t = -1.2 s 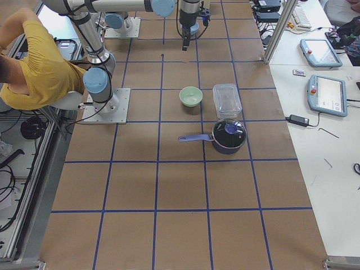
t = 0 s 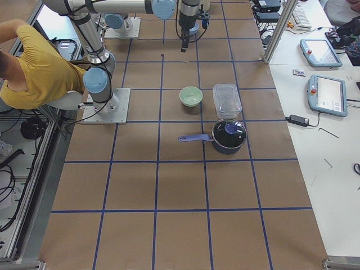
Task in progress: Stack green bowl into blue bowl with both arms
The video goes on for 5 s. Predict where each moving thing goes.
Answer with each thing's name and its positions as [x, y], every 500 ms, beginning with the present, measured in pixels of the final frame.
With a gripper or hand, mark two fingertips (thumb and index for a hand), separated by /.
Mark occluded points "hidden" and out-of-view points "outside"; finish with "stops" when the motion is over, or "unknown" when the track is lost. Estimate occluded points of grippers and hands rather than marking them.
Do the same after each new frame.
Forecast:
green bowl: [191, 96] [191, 96] [191, 96] [191, 96] [191, 96] [191, 96] [191, 96] [191, 96] [191, 96] [195, 96] [201, 95]
blue bowl: [190, 28] [190, 28] [190, 28] [190, 28] [190, 28] hidden hidden [190, 28] [197, 31] hidden hidden
robot's left gripper: outside outside outside outside outside [192, 3]/[191, 10] [190, 16]/[189, 23] [190, 24]/[190, 26] [195, 26]/[195, 26] [193, 44]/[193, 44] [192, 51]/[192, 51]
robot's right gripper: [183, 41]/[183, 52] [182, 42]/[183, 53] [182, 42]/[183, 53] [182, 42]/[183, 53] [183, 42]/[184, 53] [193, 50]/[193, 61] [200, 69]/[202, 79] [199, 80]/[200, 90] [196, 85]/[197, 95] [196, 92]/[197, 96] [200, 92]/[200, 93]

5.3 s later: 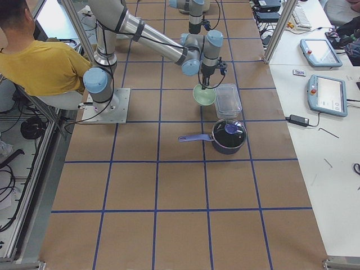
green bowl: [204, 94] [207, 86] [208, 75] [207, 64] [205, 52] [202, 51] [199, 52] [196, 54] stops
person's hand: outside outside outside outside [65, 41]/[69, 38] [54, 43]/[57, 42] outside outside outside outside outside
robot's left gripper: [193, 50]/[193, 50] [193, 48]/[193, 50] [198, 28]/[200, 34] outside/[201, 4] outside outside outside stops
robot's right gripper: [204, 88]/[204, 89] [207, 80]/[207, 81] [209, 71]/[209, 72] [209, 59]/[209, 59] [207, 48]/[207, 49] [203, 47]/[203, 47] [200, 47]/[200, 47] [199, 46]/[199, 48] [204, 42]/[202, 49] [206, 41]/[205, 50] [193, 43]/[193, 53]

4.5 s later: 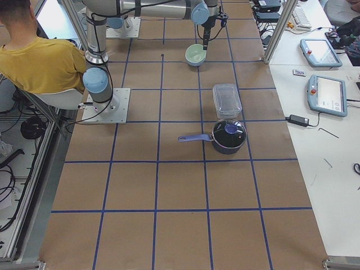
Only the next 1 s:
robot's right gripper: [207, 41]/[205, 50] [194, 43]/[194, 52] [187, 43]/[186, 53]

